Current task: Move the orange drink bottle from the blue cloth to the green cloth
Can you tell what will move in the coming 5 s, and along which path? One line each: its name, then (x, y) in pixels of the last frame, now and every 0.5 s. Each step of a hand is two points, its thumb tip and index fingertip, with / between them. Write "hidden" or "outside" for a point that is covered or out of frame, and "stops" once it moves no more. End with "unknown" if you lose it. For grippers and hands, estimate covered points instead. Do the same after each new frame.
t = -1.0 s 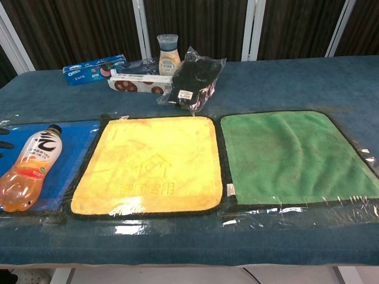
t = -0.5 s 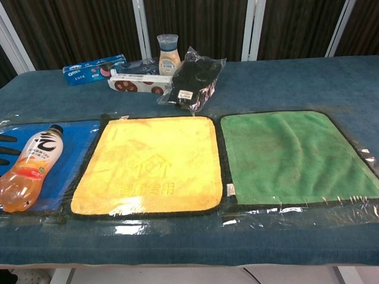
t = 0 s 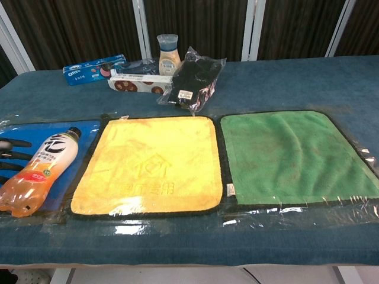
orange drink bottle: (40, 173) (46, 175) (48, 175) (66, 172) (89, 167) (108, 163) (125, 160) (144, 159) (167, 160) (182, 161) (188, 161)
black five-fingered robot hand: (12, 146)/(31, 144) (7, 153)/(28, 145) (4, 167)/(22, 164) (24, 168)/(49, 160) (46, 158)/(71, 155) (68, 143)/(89, 144) (92, 134)/(108, 140) (115, 127)/(128, 136) (140, 124)/(150, 136) (157, 129)/(164, 141) (165, 131)/(169, 144)

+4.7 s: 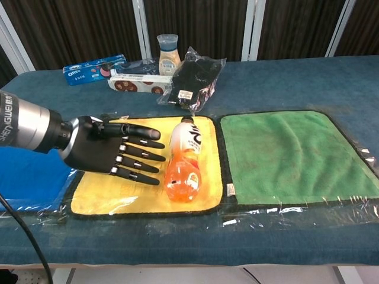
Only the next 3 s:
orange drink bottle: (184, 161) (191, 161) (209, 162) (235, 163) (255, 163) (280, 165) (290, 165)
black five-fingered robot hand: (159, 135)/(165, 146) (169, 127)/(173, 143) (189, 124)/(189, 142) (216, 125)/(211, 144) (244, 132)/(233, 149) (272, 132)/(255, 150) (280, 124)/(262, 139)

